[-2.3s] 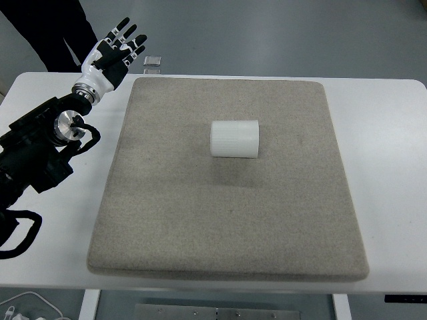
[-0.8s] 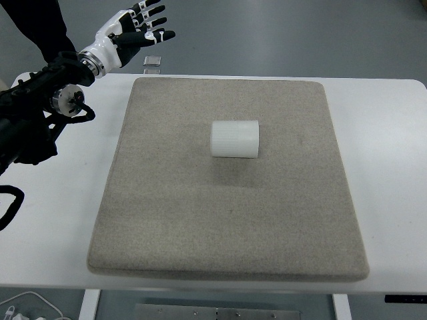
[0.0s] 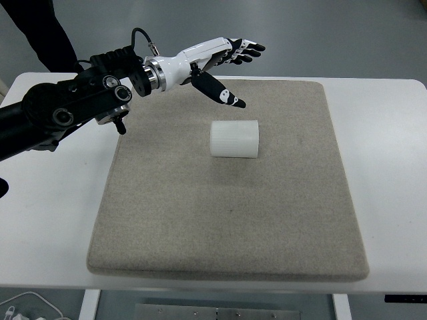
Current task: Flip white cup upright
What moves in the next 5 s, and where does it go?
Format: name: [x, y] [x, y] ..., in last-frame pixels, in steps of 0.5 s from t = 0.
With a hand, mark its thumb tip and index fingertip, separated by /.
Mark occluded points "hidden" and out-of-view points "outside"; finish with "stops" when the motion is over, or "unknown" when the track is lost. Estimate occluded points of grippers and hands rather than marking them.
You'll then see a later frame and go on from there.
white mug: [235, 139] [235, 139] [235, 139] [235, 139] [235, 139] [234, 139] [233, 139] [231, 131] [243, 106] [246, 87] [235, 83]
black and white robot hand: [244, 105]/[264, 49] [245, 123]/[266, 71] [245, 140]/[268, 94] [245, 154]/[269, 112] [242, 156]/[266, 115] [242, 158]/[264, 121] [244, 158]/[265, 129] [245, 149]/[263, 123] [260, 119]/[273, 92] [263, 91]/[269, 62] [249, 84]/[251, 55]

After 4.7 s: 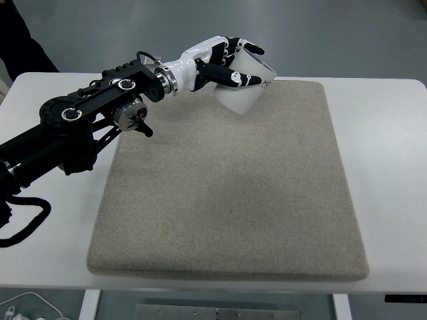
white mug: [244, 81] [229, 84] [213, 86] [211, 99] [214, 115] [213, 118] [207, 120] [201, 121] stops
black and white robot hand: [260, 81]/[264, 53] [242, 86]/[243, 57] [224, 92]/[223, 61] [222, 106]/[223, 77] [226, 123]/[227, 95] [225, 125]/[225, 97] [224, 126]/[221, 83] [225, 120]/[219, 65] [209, 93]/[197, 42] [166, 52]/[140, 16] [135, 28]/[105, 2]

